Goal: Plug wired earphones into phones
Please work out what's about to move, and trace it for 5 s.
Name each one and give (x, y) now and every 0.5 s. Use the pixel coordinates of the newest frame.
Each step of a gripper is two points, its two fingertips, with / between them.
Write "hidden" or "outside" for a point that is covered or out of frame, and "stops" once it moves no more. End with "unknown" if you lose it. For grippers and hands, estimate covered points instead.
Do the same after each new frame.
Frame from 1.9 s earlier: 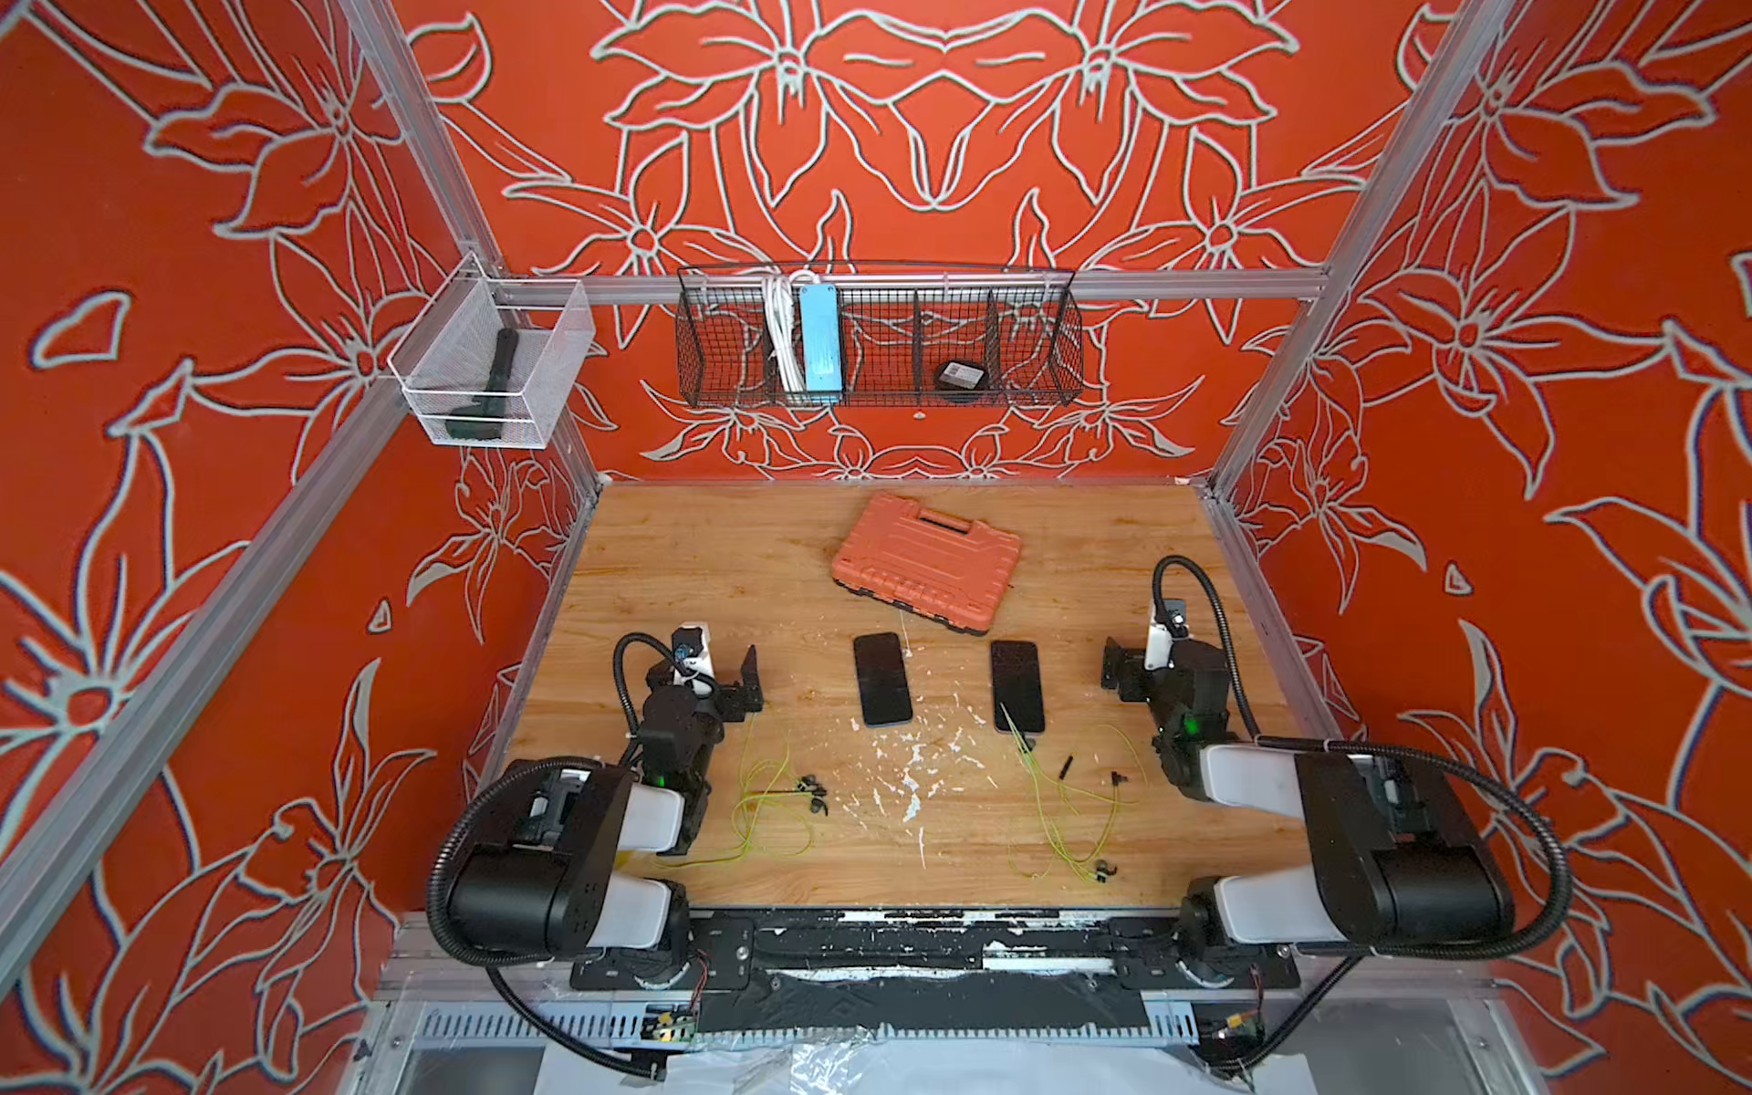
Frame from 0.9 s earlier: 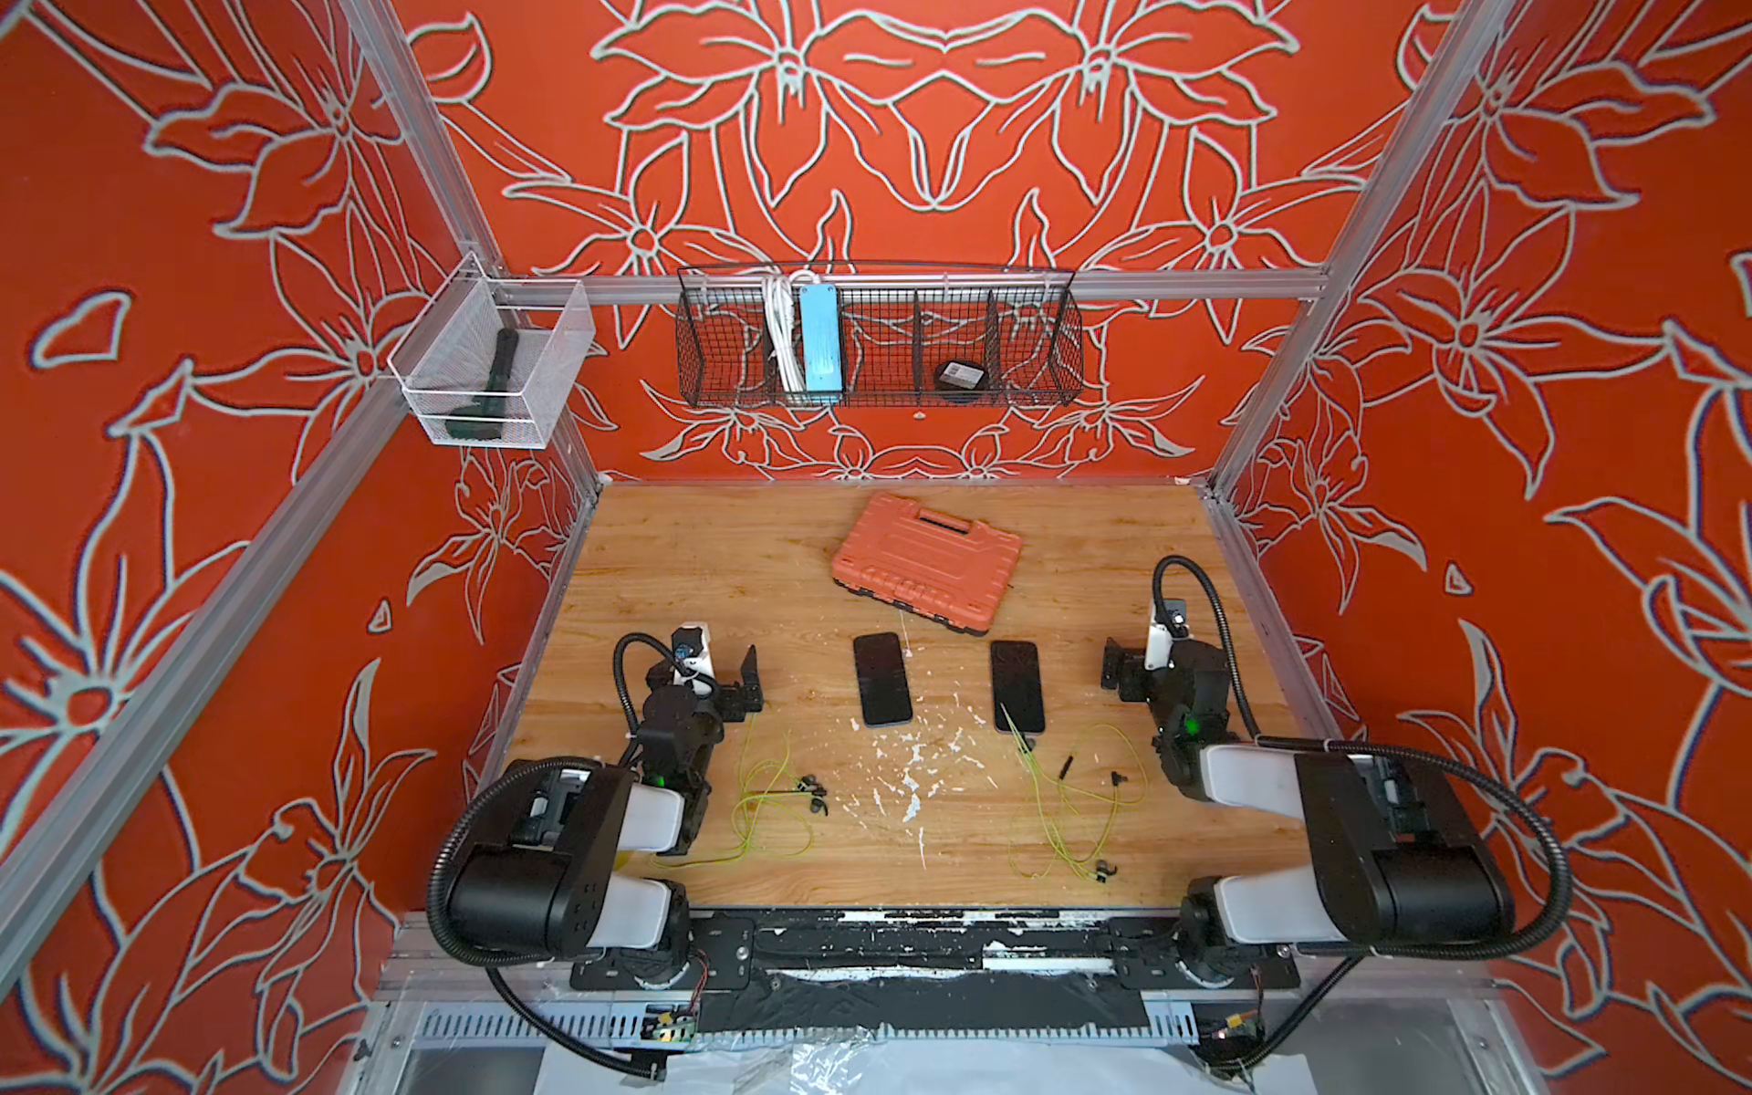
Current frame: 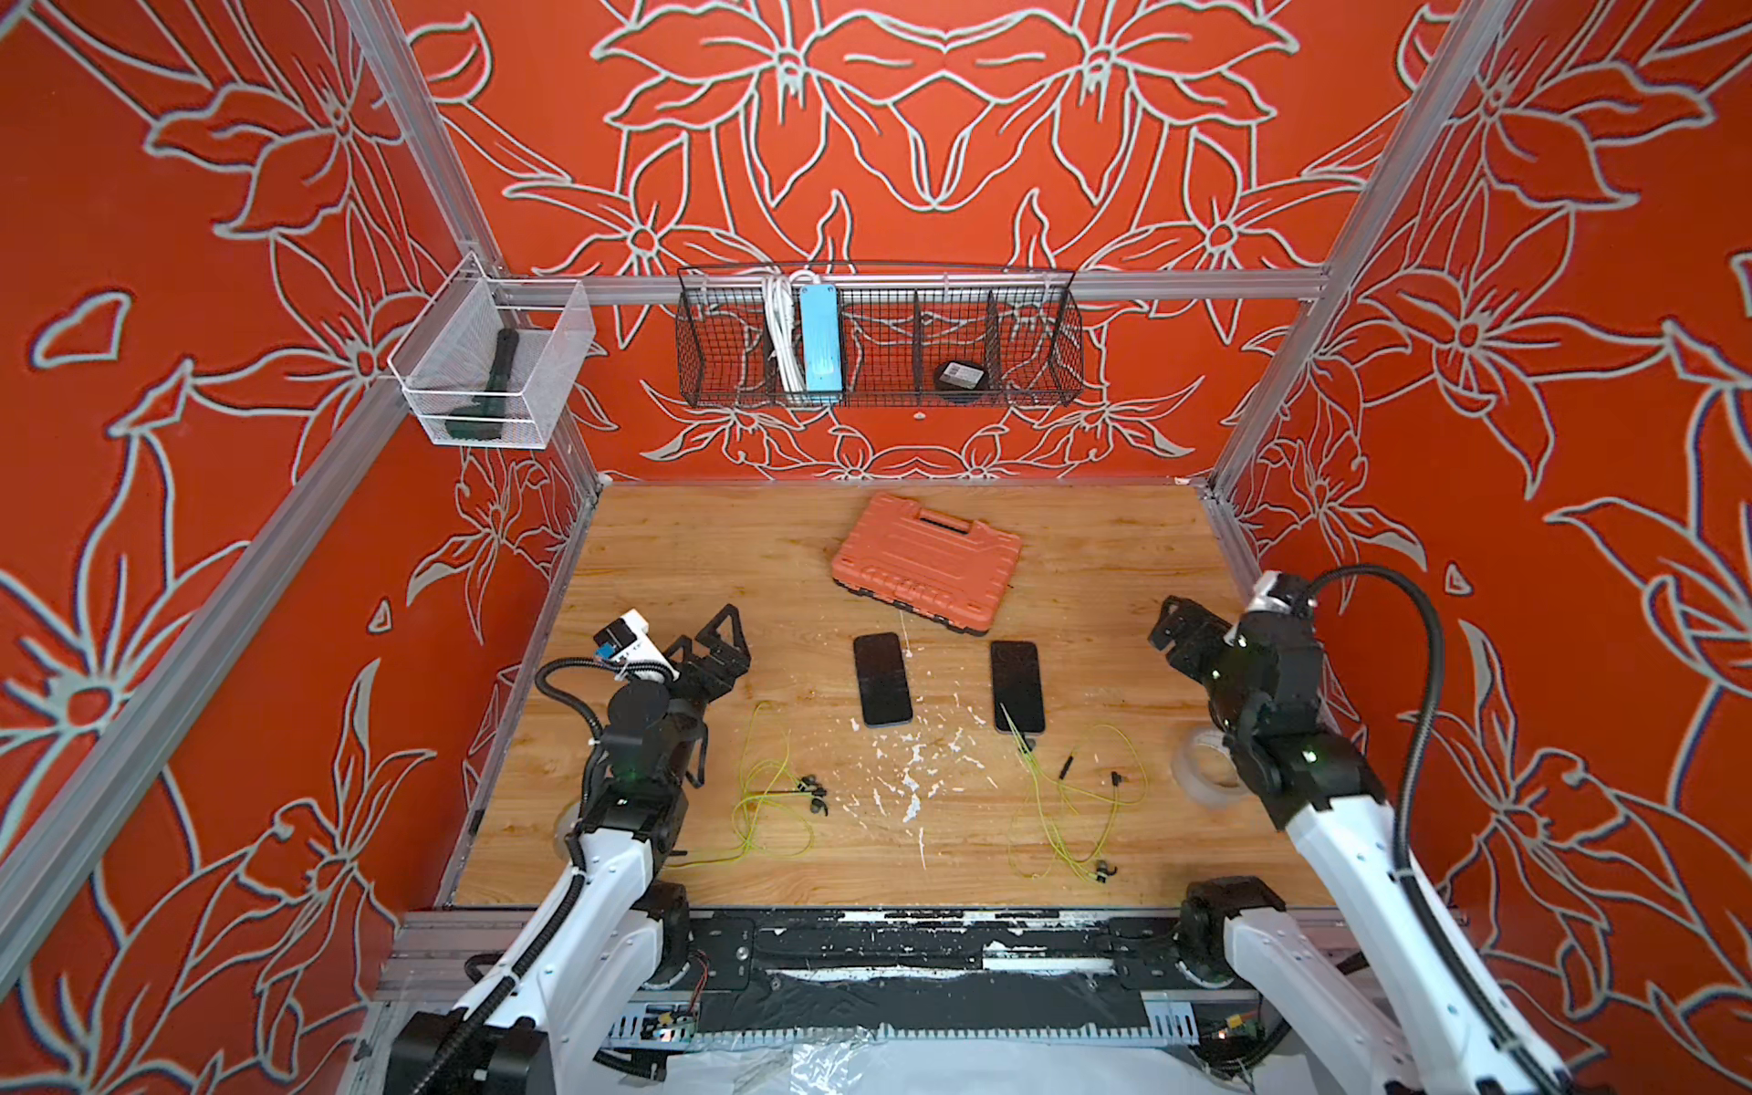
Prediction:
yellow-green wired earphones: (1065, 813) (1065, 813) (1065, 813) (1065, 813) (1065, 813) (1062, 813) (1061, 795) (1059, 778) (1048, 793) (1043, 805) (1038, 805)
robot's left gripper: (687, 636)/(731, 608) (766, 666)/(808, 643) (782, 675)/(821, 657) (797, 681)/(834, 665) (798, 680)/(836, 664) (798, 680)/(836, 665) (874, 682)/(905, 689) (964, 711)/(980, 748) (1035, 705)/(1034, 757) (1086, 692)/(1087, 737) (1095, 700)/(1095, 702)
robot's right gripper: (1165, 600)/(1224, 636) (1086, 703)/(1132, 722) (1119, 780)/(1141, 791) (1106, 780)/(1125, 789) (1106, 785)/(1118, 791) (1109, 778)/(1111, 780) (1067, 686)/(1069, 687) (1062, 655)/(1062, 654) (1078, 656)/(1078, 655) stops

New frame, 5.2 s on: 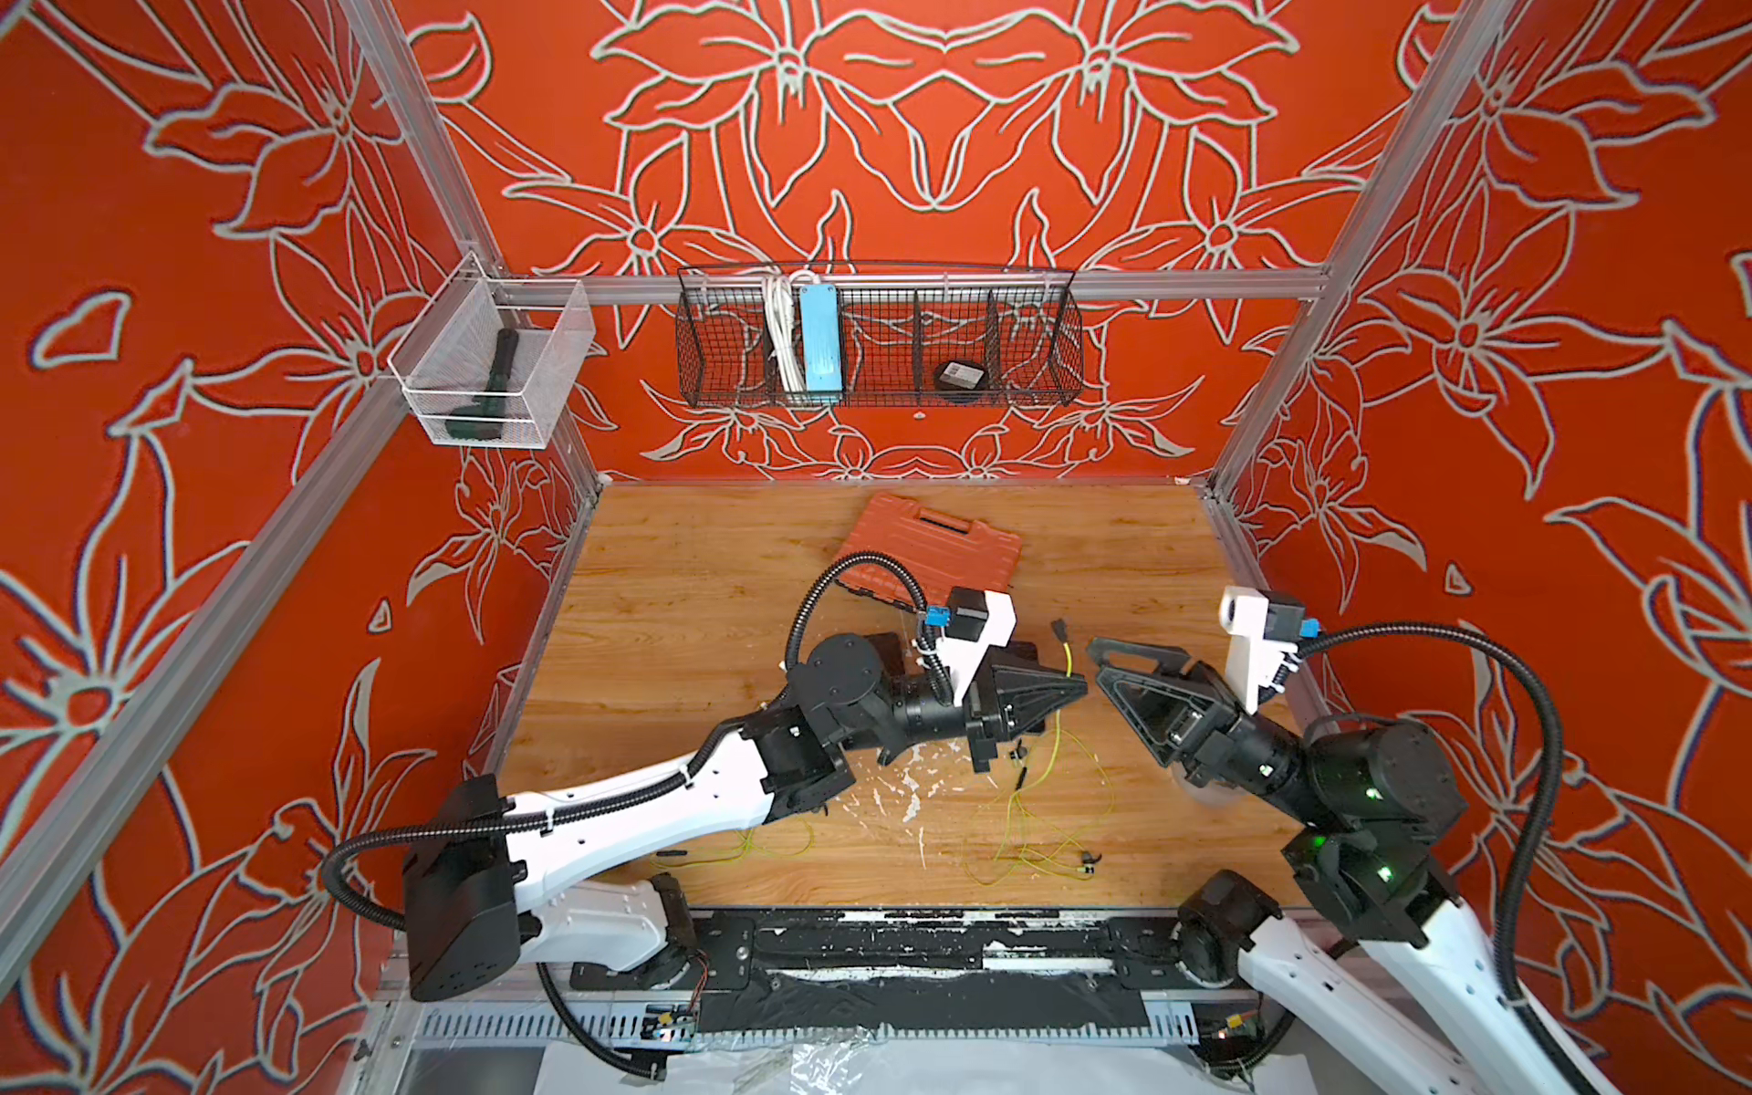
robot's left gripper: (1083, 683)/(1083, 685) (1047, 644)/(1048, 645) (1052, 642)/(1053, 644) (1055, 637)/(1056, 638) (1053, 637)/(1055, 638) (1053, 636)/(1054, 638) (1034, 635)/(1065, 685) (1068, 697)/(1075, 742) (1076, 723)/(1077, 727) (1069, 687)/(1069, 689) (1070, 683)/(1070, 685)
robot's right gripper: (1096, 670)/(1086, 646) (1125, 606)/(1145, 607) (1077, 617)/(1104, 614) (1061, 600)/(1077, 596) (1060, 596)/(1069, 594) (1064, 597)/(1069, 596) (1069, 625)/(1072, 623) (1060, 679)/(1061, 674) (1043, 696)/(1043, 691) (1049, 691)/(1056, 663) (1025, 672)/(1030, 662)

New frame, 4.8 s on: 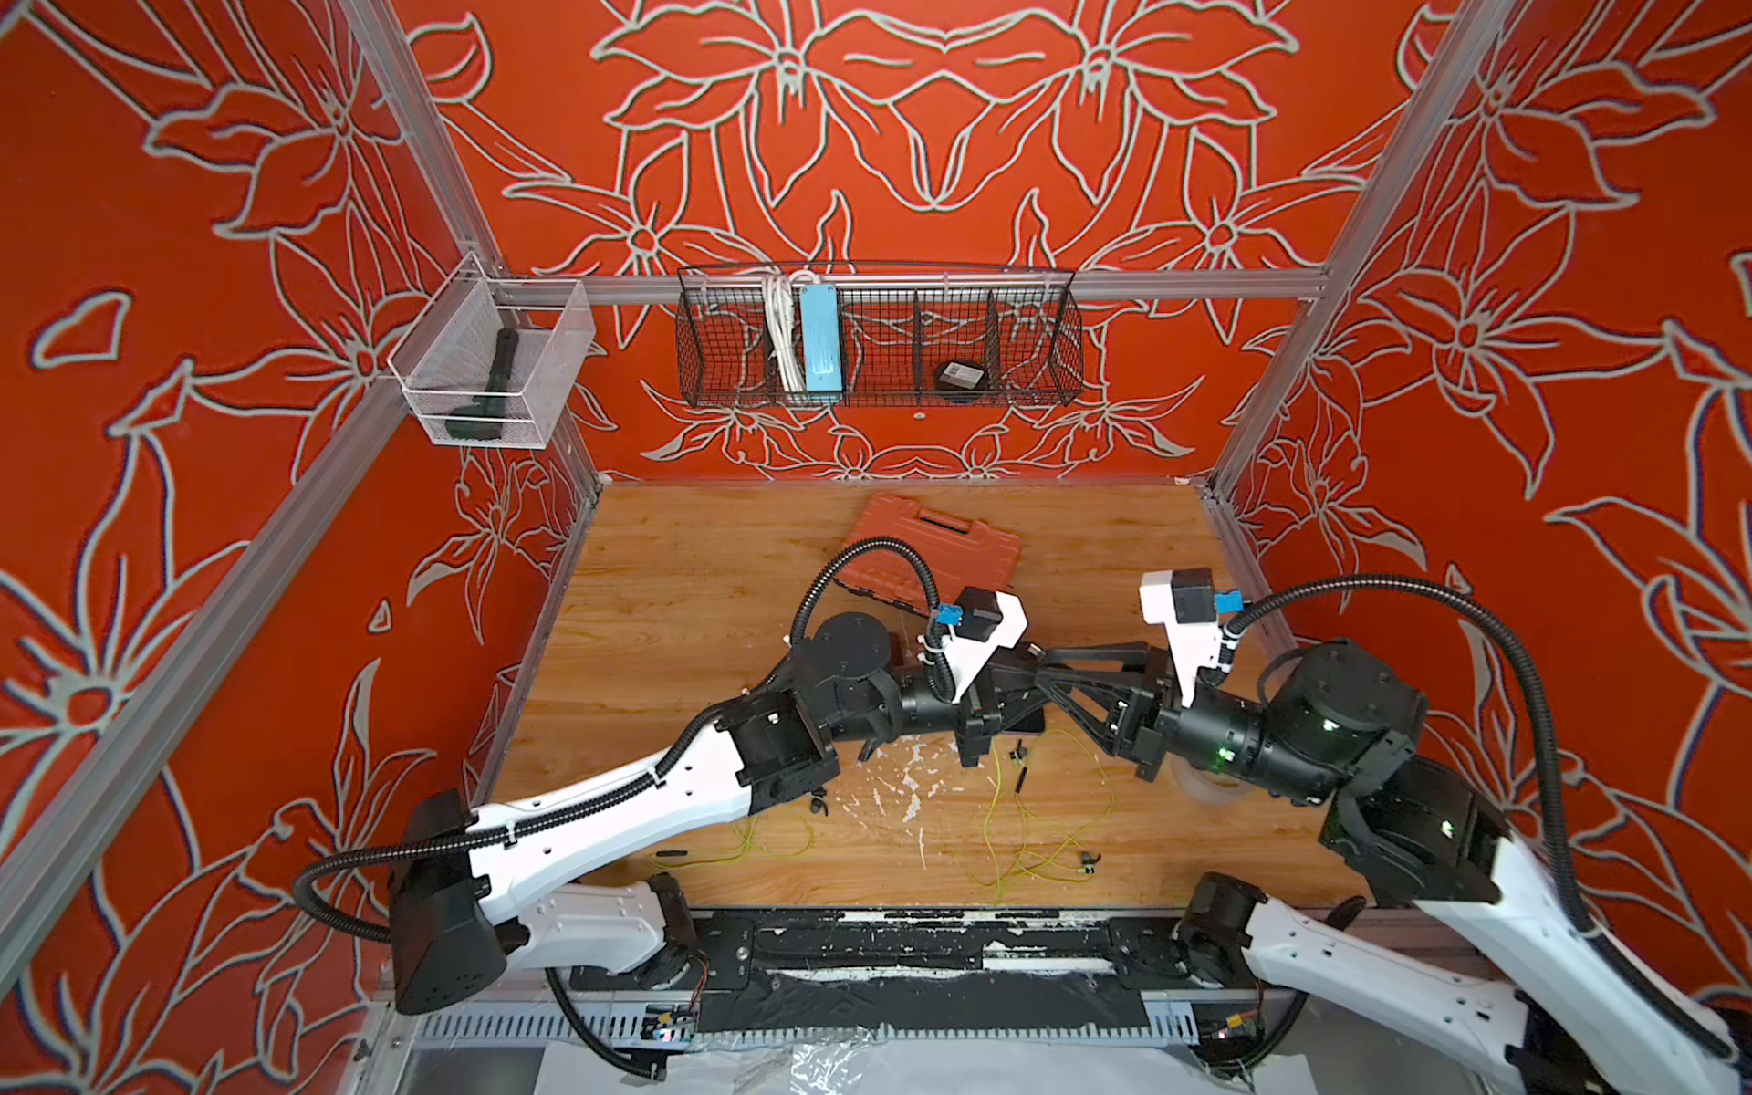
yellow-green wired earphones: (1029, 821) (1029, 821) (1029, 821) (1029, 821) (1029, 821) (1034, 817) (1055, 817) (1068, 833) (1070, 844) stops
robot's left gripper: (1069, 683)/(1070, 685) (1070, 682)/(1070, 683) (1070, 682)/(1070, 684) (1071, 685)/(1071, 687) (1071, 685)/(1071, 687) (1050, 650)/(1080, 714) (959, 601)/(1018, 616) (1006, 660)/(1064, 661) (994, 691)/(1050, 693) stops
robot's right gripper: (1031, 678)/(1039, 661) (1037, 667)/(1043, 656) (1042, 665)/(1046, 656) (1038, 662)/(1041, 657) (1037, 662)/(1039, 657) (1066, 640)/(1069, 638) (1144, 671)/(1149, 670) (1178, 706)/(1183, 706) (1174, 718)/(1179, 718) stops

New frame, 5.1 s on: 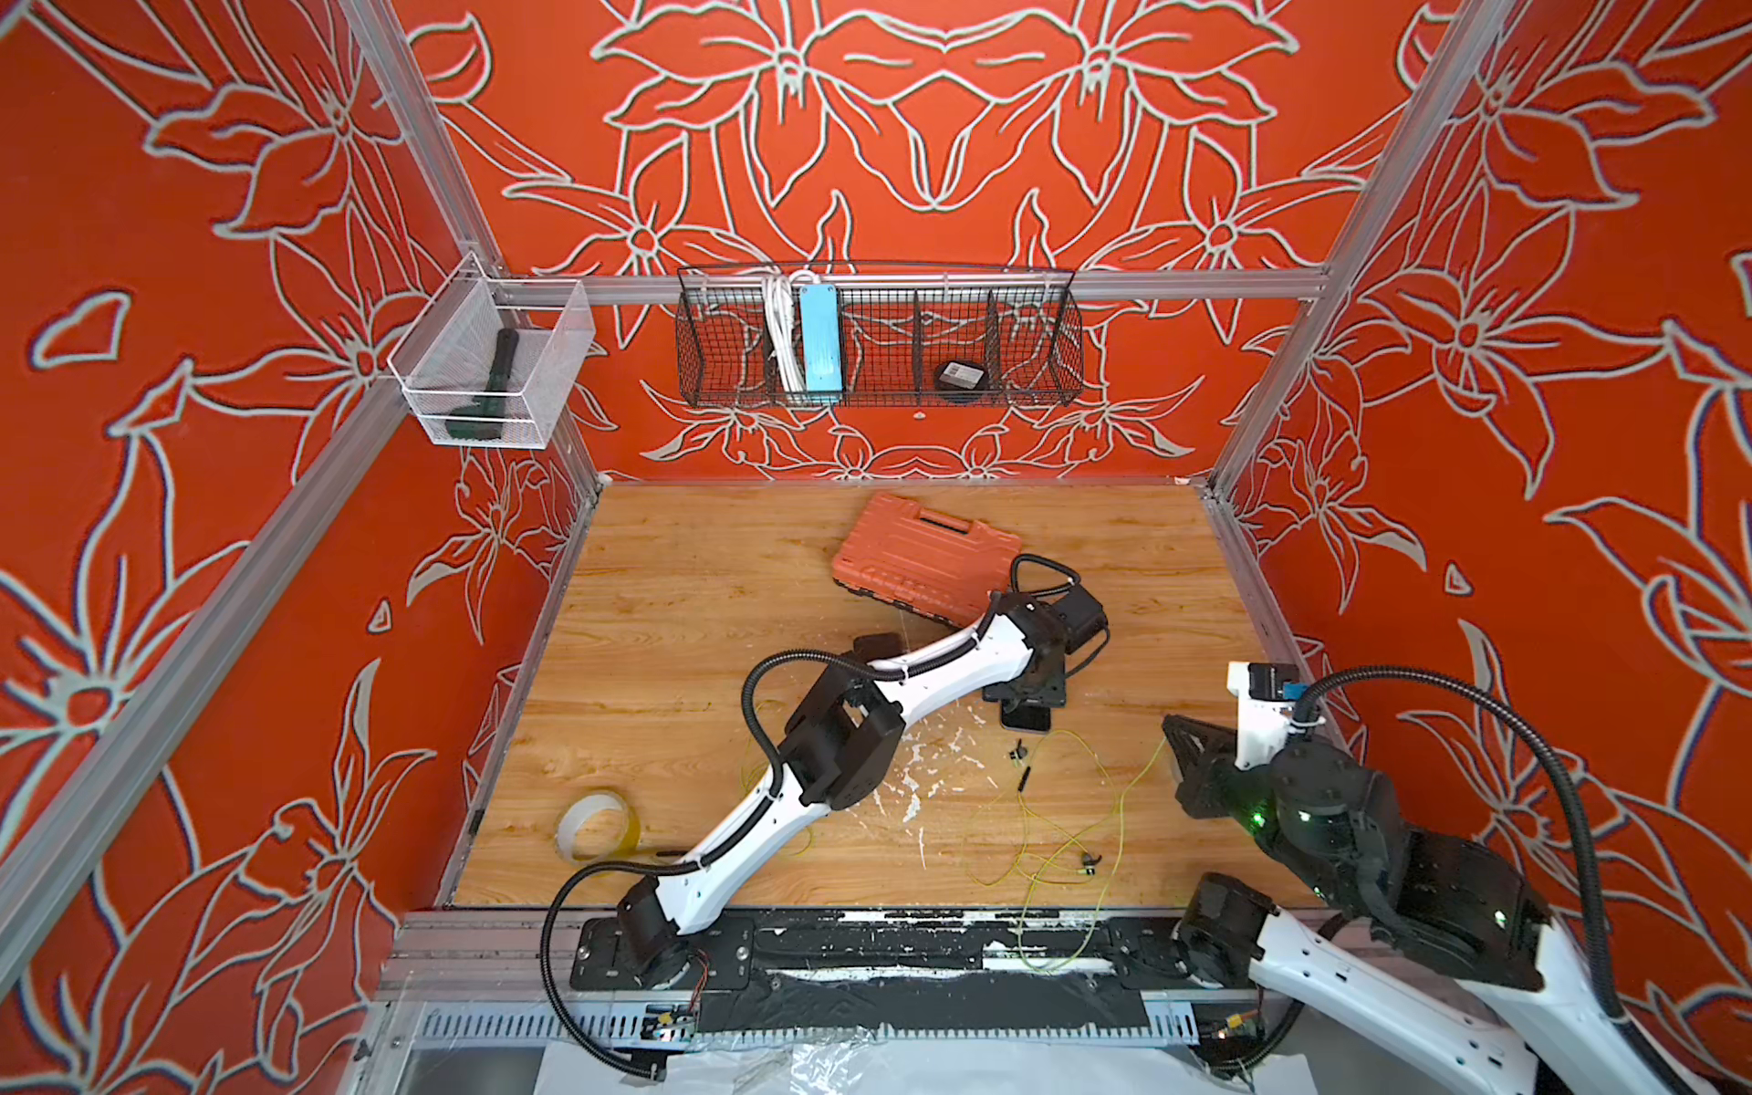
black smartphone: (1024, 684) (1026, 684) (1029, 687) (1018, 695) (993, 720) (964, 732) (958, 718) stops
robot's left gripper: (1000, 690)/(1043, 694) (990, 688)/(1052, 696) (996, 688)/(1049, 698) (985, 715)/(1036, 724) (971, 743)/(1019, 749) (933, 762)/(981, 755) (943, 747)/(987, 729) (955, 730)/(995, 705) (965, 728)/(1002, 699) (969, 733)/(1003, 702) (971, 742)/(1003, 707)
robot's right gripper: (1164, 721)/(1169, 721) (1162, 722)/(1166, 722) (1166, 726)/(1171, 726) (1169, 727)/(1174, 727) (1166, 732)/(1170, 731) (1144, 737)/(1148, 737) (1071, 758)/(1074, 757) (1043, 769)/(1046, 769) (1037, 761)/(1040, 761) (1029, 758)/(1032, 758) (1021, 741)/(1024, 742)

